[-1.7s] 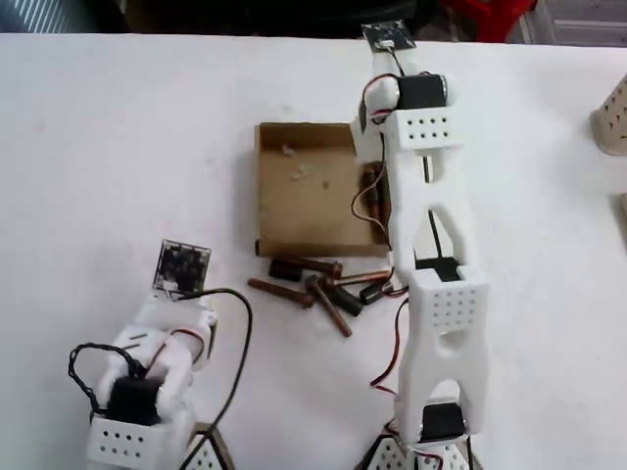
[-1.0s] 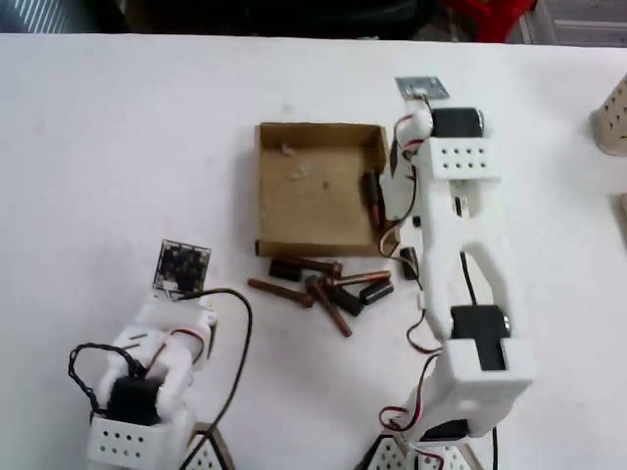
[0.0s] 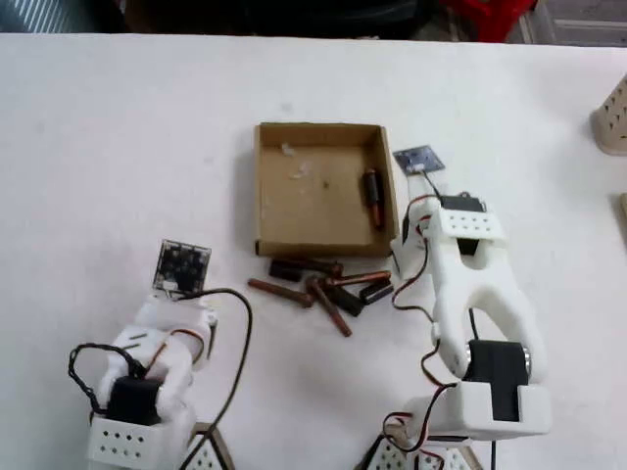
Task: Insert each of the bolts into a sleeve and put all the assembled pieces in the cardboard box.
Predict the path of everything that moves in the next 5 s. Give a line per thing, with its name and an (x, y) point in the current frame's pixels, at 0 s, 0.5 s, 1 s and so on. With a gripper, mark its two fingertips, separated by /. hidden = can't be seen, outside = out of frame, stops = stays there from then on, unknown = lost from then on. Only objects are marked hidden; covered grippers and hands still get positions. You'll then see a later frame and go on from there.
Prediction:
black sleeve: hidden hidden hidden (409, 275) (433, 283) hidden (407, 232) (368, 221) (379, 212) (402, 205) (418, 203)
left gripper: (182, 311)/(194, 314) (181, 311)/(193, 314) (180, 311)/(191, 314) (178, 311)/(190, 314) (178, 311)/(190, 314) (178, 311)/(190, 314) (179, 311)/(191, 314) (181, 311)/(193, 314) (207, 294)/(217, 300) (238, 273)/(248, 281) (267, 272)/(274, 289)
right gripper: (398, 274)/(427, 267) (397, 277)/(426, 272) (396, 281)/(425, 276) (395, 284)/(423, 280) (428, 274)/(449, 273) (426, 253)/(447, 251) (397, 234)/(418, 230) (358, 223)/(379, 218) (369, 214)/(390, 210) (391, 204)/(413, 203) (406, 202)/(428, 201)

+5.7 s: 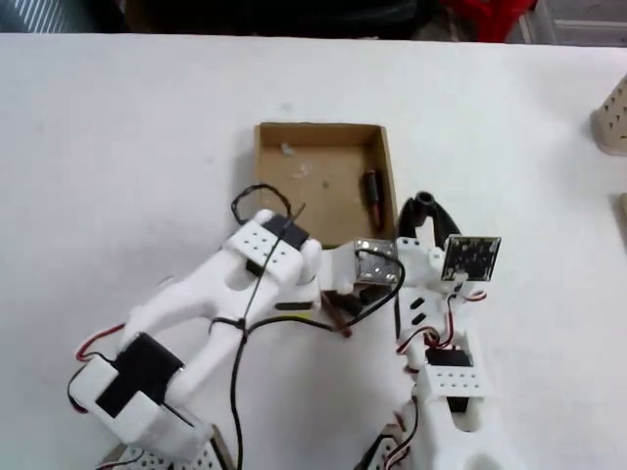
black sleeve: (422, 204) (422, 204) (422, 204) (423, 204) (429, 205) (430, 204) (425, 204) (425, 204) (424, 206) (424, 206) (398, 209)
left gripper: (282, 280)/(284, 315) (280, 283)/(280, 310) (274, 281)/(277, 308) (278, 282)/(279, 308) (282, 282)/(284, 309) (279, 282)/(284, 306) (275, 284)/(281, 296) (265, 283)/(274, 293) (241, 269)/(253, 275) (249, 233)/(265, 238) (244, 216)/(262, 219)
right gripper: (410, 202)/(433, 202) (410, 202)/(433, 202) (410, 202)/(433, 202) (412, 202)/(434, 202) (417, 202)/(439, 203) (418, 202)/(441, 203) (413, 202)/(436, 202) (413, 202)/(436, 202) (412, 204)/(435, 204) (412, 204)/(435, 204) (386, 208)/(409, 207)

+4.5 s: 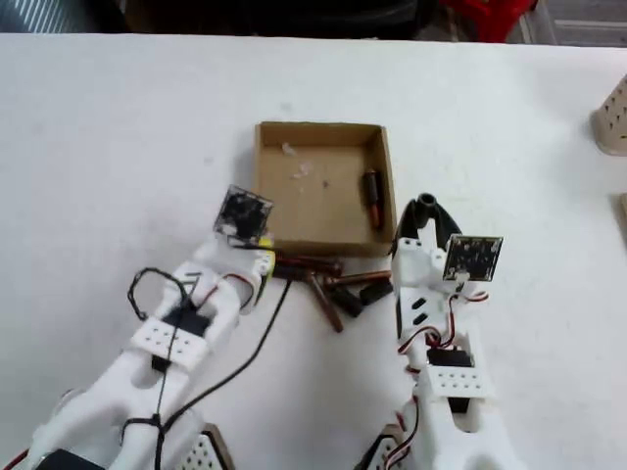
black sleeve: (424, 206) (398, 209) (371, 212) (350, 216) (319, 234) (295, 246) (295, 246) (295, 246) hidden hidden hidden
copper bolt: hidden hidden (248, 198) (243, 197) (221, 191) (218, 190) (234, 167) (259, 164) (275, 178) (285, 192) (285, 201)
left gripper: (249, 233)/(265, 238) (244, 216)/(262, 219) (239, 199)/(260, 201) (235, 198)/(255, 199) (213, 193)/(233, 193) (209, 192)/(229, 191) (226, 170)/(246, 169) (251, 166)/(271, 168) (266, 181)/(287, 184) (276, 196)/(296, 199) (275, 204)/(297, 206)
right gripper: (412, 204)/(435, 204) (386, 208)/(409, 207) (359, 212)/(382, 211) (339, 217)/(361, 212) (309, 237)/(330, 229) (285, 250)/(306, 240) stops

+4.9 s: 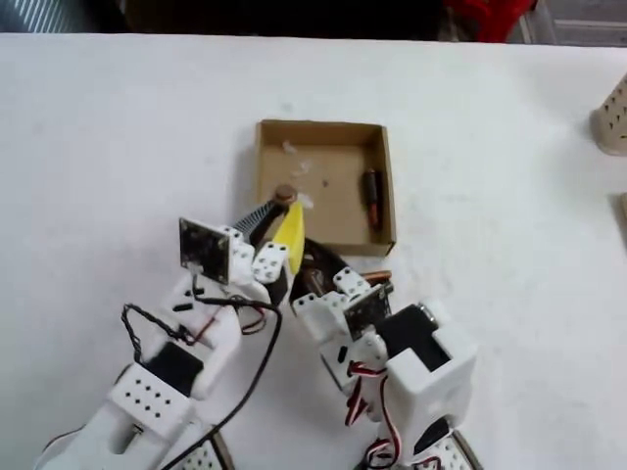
copper bolt: (285, 198) (285, 212) (285, 233) (286, 236) (296, 242) stops
left gripper: (275, 201)/(297, 204) (275, 215)/(297, 217) (274, 236)/(296, 238) (273, 239)/(304, 246) (267, 241)/(332, 262) (252, 227)/(296, 240) (237, 213)/(261, 218) (220, 217)/(230, 218) (199, 284)/(211, 287) (189, 306)/(199, 309) (185, 305)/(195, 307)

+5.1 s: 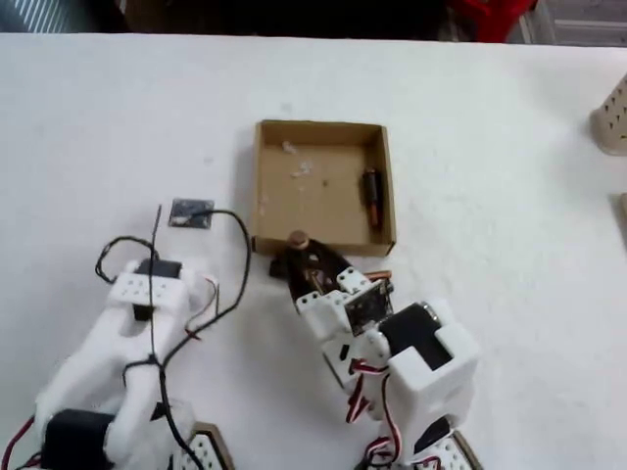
black sleeve: (298, 248) (333, 234) (364, 221) (368, 211) (372, 201) (366, 188) (347, 188) (346, 186) (348, 184) hidden (348, 184)
copper bolt: (298, 243) (333, 229) (364, 217) (369, 212) (373, 208) (368, 198) (350, 199) stops
right gripper: (288, 251)/(309, 241) (322, 238)/(344, 231) (352, 226)/(375, 221) (357, 214)/(379, 210) (362, 203)/(383, 200) (356, 189)/(377, 185) (338, 190)/(359, 185) (335, 188)/(360, 183) (339, 187)/(366, 181) (350, 214)/(377, 209) (365, 284)/(388, 272)

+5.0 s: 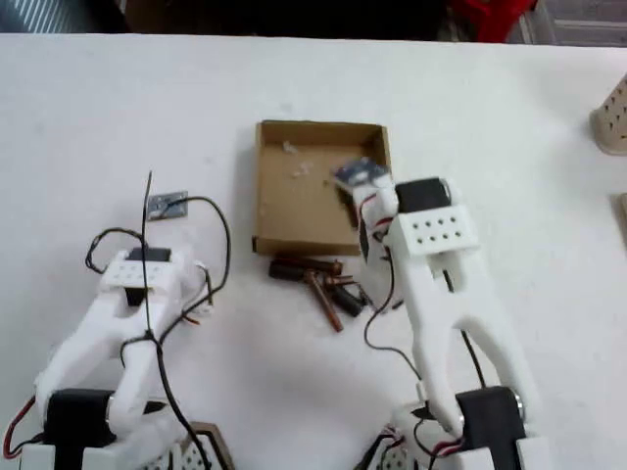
left gripper: (174, 298)/(186, 298) (174, 298)/(186, 298) (174, 298)/(186, 298) (174, 298)/(186, 298) (174, 298)/(186, 298) (174, 298)/(186, 298) (174, 298)/(186, 298) (174, 298)/(186, 298) (185, 297)/(196, 297) (225, 291)/(238, 292) (274, 283)/(301, 281)
right gripper: (366, 289)/(389, 276) (368, 296)/(379, 277) (369, 303)/(369, 278) (370, 305)/(367, 280) (369, 305)/(365, 280) (374, 304)/(369, 281) (378, 301)/(372, 280) (381, 295)/(384, 279) (394, 290)/(408, 278) (409, 288)/(426, 279) (409, 288)/(426, 279)

